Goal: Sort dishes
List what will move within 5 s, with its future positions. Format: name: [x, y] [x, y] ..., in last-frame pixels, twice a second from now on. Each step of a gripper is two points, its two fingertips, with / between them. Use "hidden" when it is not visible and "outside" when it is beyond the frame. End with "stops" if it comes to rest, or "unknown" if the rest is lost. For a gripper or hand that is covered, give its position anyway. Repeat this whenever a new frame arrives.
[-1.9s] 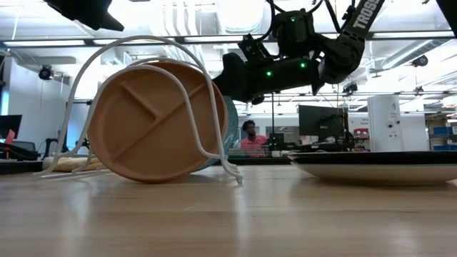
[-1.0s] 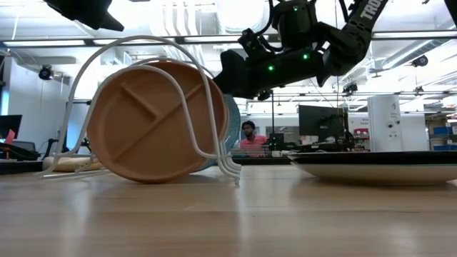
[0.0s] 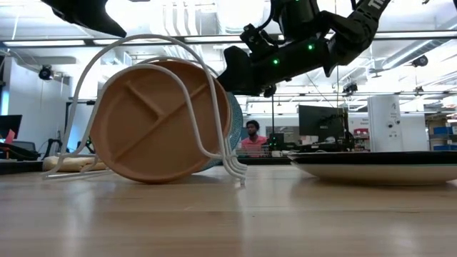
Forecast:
robot's right gripper: [210, 88]/[223, 91] [213, 88]/[226, 90] [214, 90]/[226, 85] [215, 86]/[228, 81] [230, 81]/[242, 78] [242, 93]/[244, 92] [242, 105]/[242, 105] [240, 101]/[240, 101] [241, 96]/[241, 96] [233, 105]/[233, 105] [248, 102]/[248, 102]

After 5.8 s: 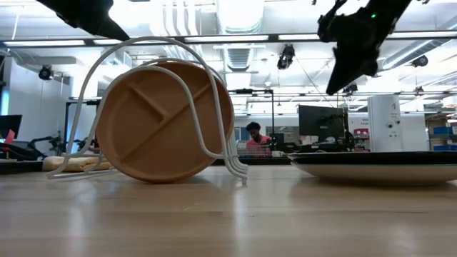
robot's left gripper: [124, 37]/[128, 39] [124, 36]/[128, 39] [124, 36]/[128, 39] outside outside outside outside outside [346, 18]/[346, 18] [413, 71]/[413, 71] [402, 106]/[402, 106]
robot's right gripper: [329, 93]/[329, 93] [355, 117]/[355, 118] [371, 146]/[370, 146] [370, 151]/[370, 151] [360, 135]/[362, 136] [371, 122]/[371, 124] [380, 134]/[380, 136] [382, 135]/[380, 138] [382, 138]/[382, 142] [376, 136]/[377, 139] [378, 137]/[378, 140]

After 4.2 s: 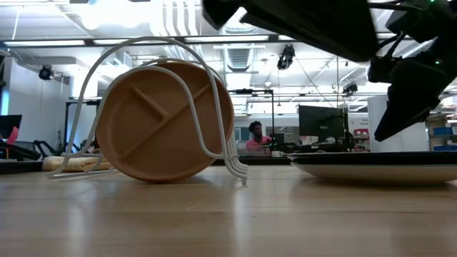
robot's left gripper: [376, 51]/[376, 51] [409, 76]/[409, 76] [400, 114]/[400, 114] [396, 131]/[396, 131] [389, 142]/[389, 142] [387, 153]/[387, 153] [379, 154]/[379, 154] [374, 157]/[374, 157] [373, 155]/[373, 155] [371, 157]/[371, 157] [375, 154]/[375, 154]
robot's right gripper: [377, 136]/[377, 139] [377, 136]/[377, 139] [378, 138]/[378, 140] [372, 139]/[374, 141] [371, 150]/[373, 151] [371, 151]/[372, 153] [376, 152]/[376, 155] [380, 152]/[379, 155] [373, 151]/[373, 151] [378, 152]/[378, 152] [384, 154]/[384, 154]

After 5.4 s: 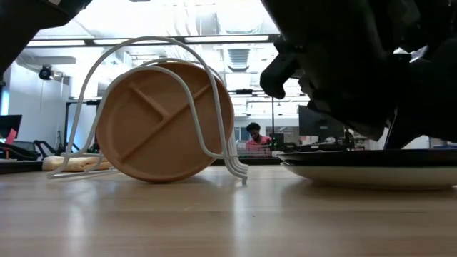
red plate with white flowers: [382, 158] [382, 158] [382, 156] [381, 155] [378, 154] [376, 152] [379, 152] [380, 152] [381, 152] [384, 148] [389, 143]
white plate with teal leaves: [382, 175] [382, 175] [382, 175] [381, 175] [376, 172] [373, 168] [375, 168] [377, 169] [379, 171] [375, 166] [370, 162]
robot's left gripper: [377, 131]/[377, 131] [364, 133]/[364, 133] [351, 159]/[351, 159] [350, 168]/[350, 168] [347, 170]/[347, 170] [353, 163]/[353, 163] [361, 143]/[361, 143] [371, 109]/[371, 109] [377, 85]/[377, 85] [380, 72]/[380, 72] [376, 36]/[376, 36]
robot's right gripper: [389, 151]/[386, 155] [388, 149]/[384, 155] [385, 150]/[382, 155] [379, 153]/[377, 159] [367, 146]/[367, 147] [375, 148]/[375, 149] [381, 151]/[381, 152] [383, 153]/[383, 154] [382, 155]/[382, 157] [375, 143]/[374, 143] [377, 122]/[377, 122]

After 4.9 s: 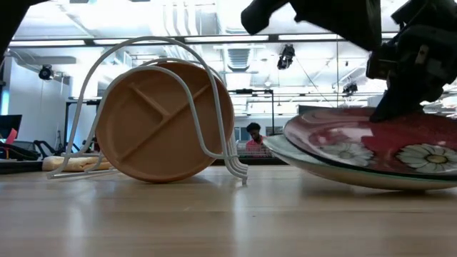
red plate with white flowers: [387, 143] [397, 142] [396, 131] [393, 98] [389, 64] [386, 30] [386, 9] [373, 2] [334, 10] [282, 11] [243, 5]
white plate with teal leaves: [371, 161] [363, 163] [353, 176] stops
robot's left gripper: [376, 42]/[376, 42] [373, 37]/[373, 37] [362, 30]/[362, 30] outside outside outside outside outside outside outside outside
robot's right gripper: [375, 124]/[375, 124] [384, 123]/[383, 123] [382, 112]/[382, 112] [375, 93]/[375, 93] [364, 52]/[363, 52] [368, 15]/[368, 15] outside outside outside outside outside/[316, 5]

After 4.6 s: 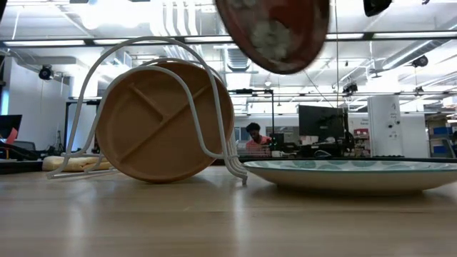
red plate with white flowers: [272, 10] [236, 3] [227, 1] [237, 0] [237, 0] [223, 0] [213, 0] [224, 0] [227, 0] [230, 0] [239, 4]
robot's right gripper: outside outside/[306, 10] outside/[300, 9] outside/[324, 1] outside outside outside outside outside outside outside

